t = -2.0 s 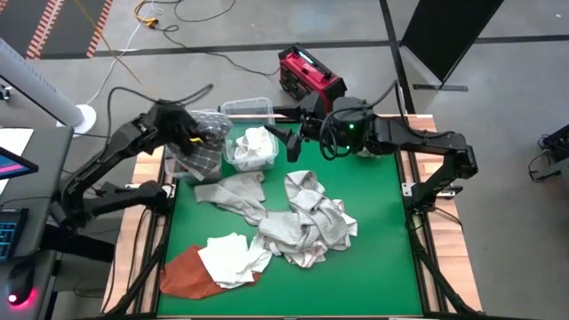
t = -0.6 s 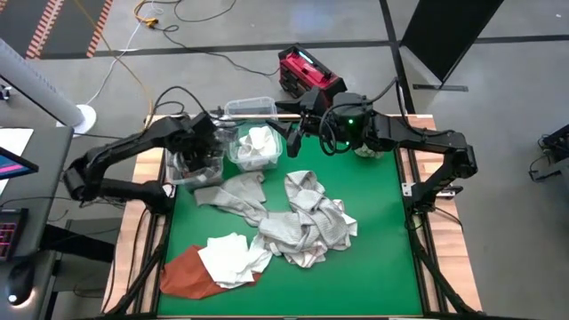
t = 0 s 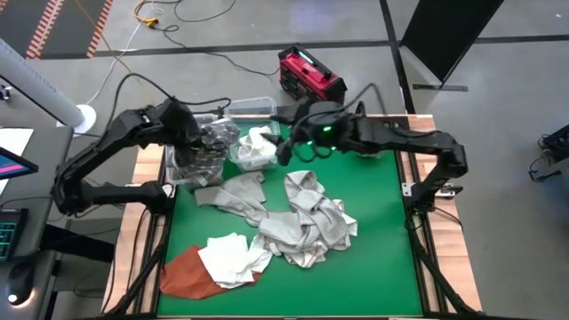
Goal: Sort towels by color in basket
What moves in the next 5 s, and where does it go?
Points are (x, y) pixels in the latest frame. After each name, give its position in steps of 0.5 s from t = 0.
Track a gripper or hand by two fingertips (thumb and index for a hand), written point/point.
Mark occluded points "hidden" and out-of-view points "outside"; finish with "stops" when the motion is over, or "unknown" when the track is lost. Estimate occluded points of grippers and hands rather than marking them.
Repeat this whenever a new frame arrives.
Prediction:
dark gray checkered towel: (204, 147) (203, 148) (202, 149) (201, 149) (199, 151) (196, 154) stops
robot's left gripper: (189, 134)/(193, 144) (193, 126)/(198, 137) (222, 130)/(226, 141) (218, 139)/(219, 143) (185, 139)/(186, 139) (178, 158)/(178, 158) (199, 149)/(199, 149) (200, 161)/(201, 163) (191, 140)/(197, 149) (201, 129)/(210, 136) (201, 138)/(209, 145)
robot's right gripper: (261, 134)/(270, 118) (238, 153)/(247, 140) (256, 155)/(265, 140) (261, 152)/(269, 136) (261, 152)/(269, 136) (259, 151)/(268, 135) (259, 155)/(267, 139) stops

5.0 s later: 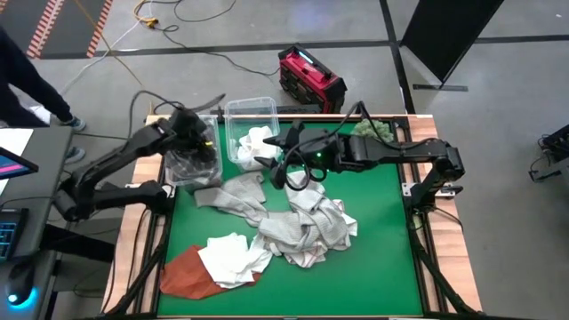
robot's left gripper: (201, 138)/(209, 145) (183, 142)/(190, 152) (192, 164)/(195, 171) (185, 144)/(189, 151) (182, 167)/(184, 174) (200, 158)/(203, 165) (199, 160)/(201, 167) (187, 152)/(191, 159) (190, 142)/(195, 149) (228, 142)/(229, 151) (259, 177)/(259, 187)
robot's right gripper: (255, 157)/(264, 141) (256, 152)/(265, 136) (255, 155)/(264, 139) (256, 150)/(265, 134) (256, 148)/(265, 133) (256, 150)/(265, 135) (256, 152)/(265, 136) (257, 158)/(265, 142) (270, 172)/(281, 158) (287, 185)/(299, 172) (301, 195)/(313, 183)

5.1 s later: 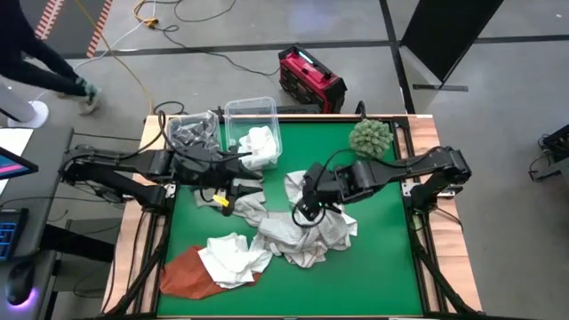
light gray waffle towel: (311, 206) (311, 206) (309, 202) (301, 195) (277, 178) (241, 113) (260, 85) (272, 96) (260, 119) (248, 142) (250, 144)
robot's left gripper: (261, 179)/(261, 188) (254, 182)/(255, 190) (250, 157)/(253, 162) (247, 148)/(252, 152) (242, 134)/(245, 139) (228, 129)/(229, 134) (213, 118)/(218, 122) (207, 105)/(214, 109) (193, 106)/(201, 109) (194, 113)/(202, 116) (196, 115)/(203, 118)
robot's right gripper: (305, 200)/(317, 188) (323, 232)/(335, 219) (315, 218)/(323, 205) (297, 206)/(297, 206) (277, 140)/(277, 140) (245, 52)/(246, 51) (259, 40)/(259, 39) (248, 61)/(248, 60) (246, 111)/(246, 110) (251, 137)/(251, 135) (257, 124)/(260, 110)

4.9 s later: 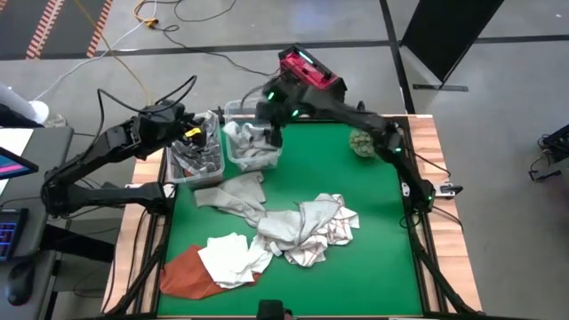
human hand: outside (265, 317)/(258, 300) (264, 318)/(269, 308) outside outside outside outside outside outside outside outside
robot's left gripper: (196, 115)/(203, 118) (192, 114)/(200, 117) (193, 115)/(200, 118) (196, 126)/(203, 129) (197, 131)/(204, 134) (200, 135)/(207, 138) (228, 129)/(234, 133) (236, 132)/(238, 137) (255, 139)/(255, 139) (256, 141)/(257, 147) (223, 127)/(231, 137)
robot's right gripper: (260, 136)/(262, 123) (239, 122)/(241, 107) (250, 145)/(250, 131) (254, 126)/(257, 112) (233, 133)/(235, 118) (235, 140)/(237, 125) (269, 112)/(273, 97) (283, 116)/(286, 100) (280, 115)/(284, 99) (280, 116)/(283, 100) (290, 95)/(296, 80)

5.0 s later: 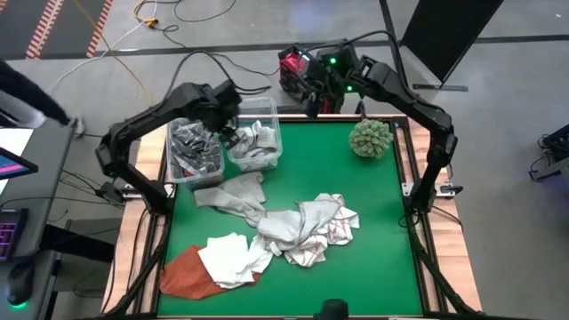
human hand: outside outside outside outside (320, 316)/(329, 301) (322, 313)/(328, 294) (327, 311)/(330, 290) (340, 317)/(350, 303) outside outside outside
robot's left gripper: (223, 127)/(231, 137) (200, 154)/(204, 160) (219, 148)/(218, 151) (210, 140)/(211, 142) (208, 130)/(210, 132) (205, 122)/(211, 128) (196, 126)/(202, 132) (205, 143)/(208, 147) (200, 120)/(208, 126) (222, 129)/(228, 138) (225, 174)/(227, 184)
robot's right gripper: (290, 95)/(296, 80) (285, 103)/(290, 87) (282, 109)/(287, 93) (281, 108)/(286, 91) (292, 125)/(296, 113) (284, 126)/(288, 113) (294, 121)/(299, 108) (295, 99)/(303, 85) (297, 101)/(304, 86) (273, 153)/(278, 137) (255, 213)/(262, 198)

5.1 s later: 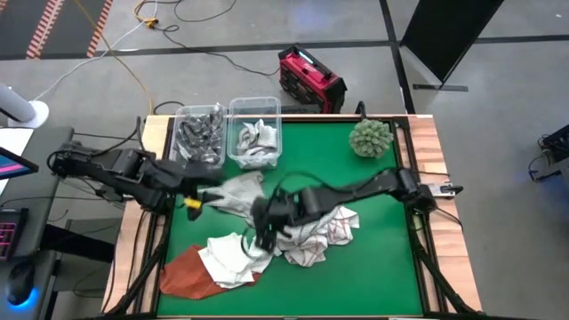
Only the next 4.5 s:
light gray waffle towel: (235, 196) (235, 196) (235, 196) (235, 196) (239, 185) (246, 117) (259, 106) (255, 149) (259, 131) (252, 139)
robot's left gripper: (223, 184)/(224, 195) (216, 196)/(216, 207) (208, 192)/(210, 201) (202, 187)/(203, 196) (205, 169)/(207, 178) (203, 160)/(207, 168) stops
robot's right gripper: (255, 228)/(262, 212) (248, 232)/(255, 218) (242, 206)/(248, 193) (242, 209)/(242, 209) (230, 165)/(230, 164) (251, 71)/(251, 71) (247, 84)/(247, 84) (240, 134)/(240, 134) (256, 105)/(256, 104) (257, 113)/(258, 112)

